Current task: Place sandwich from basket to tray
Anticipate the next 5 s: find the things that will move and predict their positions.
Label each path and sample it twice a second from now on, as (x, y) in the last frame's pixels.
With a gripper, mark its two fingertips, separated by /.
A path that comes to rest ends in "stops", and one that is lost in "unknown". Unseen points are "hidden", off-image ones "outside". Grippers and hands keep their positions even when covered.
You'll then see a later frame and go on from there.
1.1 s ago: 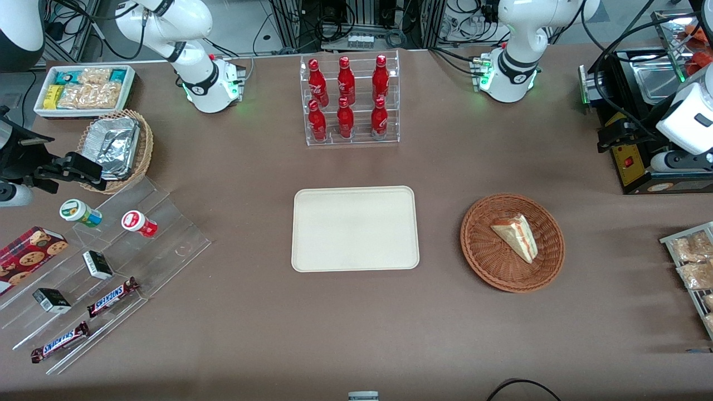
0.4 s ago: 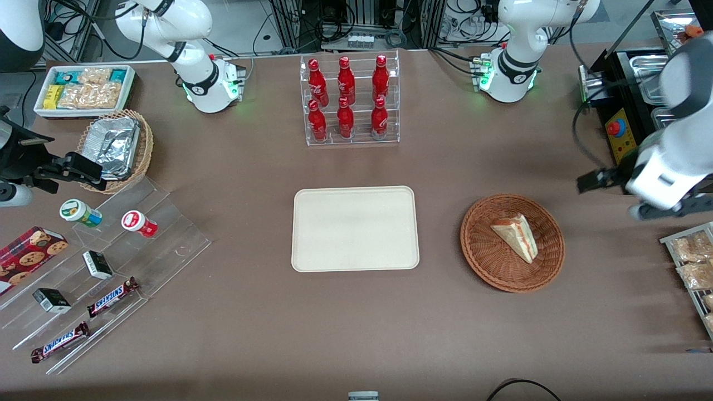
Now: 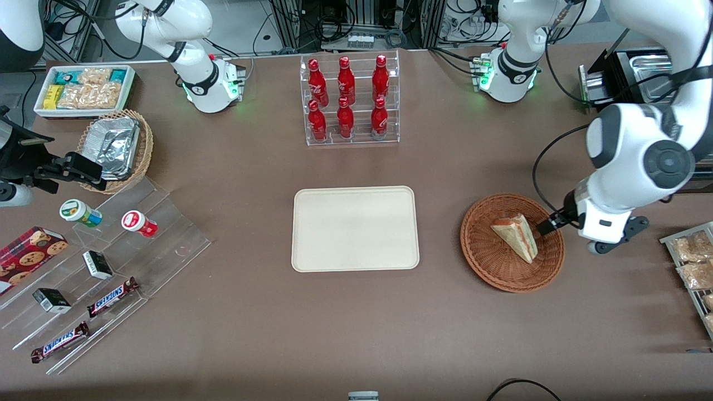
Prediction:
wrapped triangular sandwich: (516, 237) (516, 237) (516, 237) (516, 237) (493, 233) (445, 224) (396, 214) (371, 215) (357, 220) stops
gripper: (542, 229)/(570, 211) (516, 234)/(536, 214) (512, 237)/(532, 217) (508, 239)/(525, 223) (515, 232)/(522, 225) (501, 198)/(506, 195) (412, 183)/(418, 182) (355, 204)/(360, 204) (349, 206)/(354, 206) (352, 215)/(361, 214) (345, 209)/(375, 205)

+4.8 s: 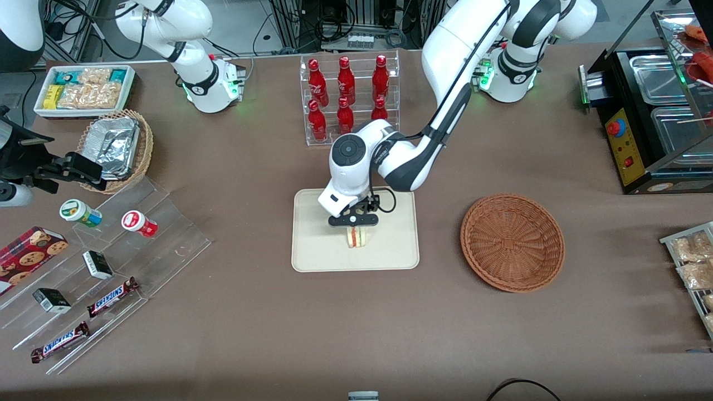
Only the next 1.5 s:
gripper: (345, 215)/(365, 214) (372, 197)/(406, 188) (455, 186)/(494, 175) (552, 169)/(596, 161)

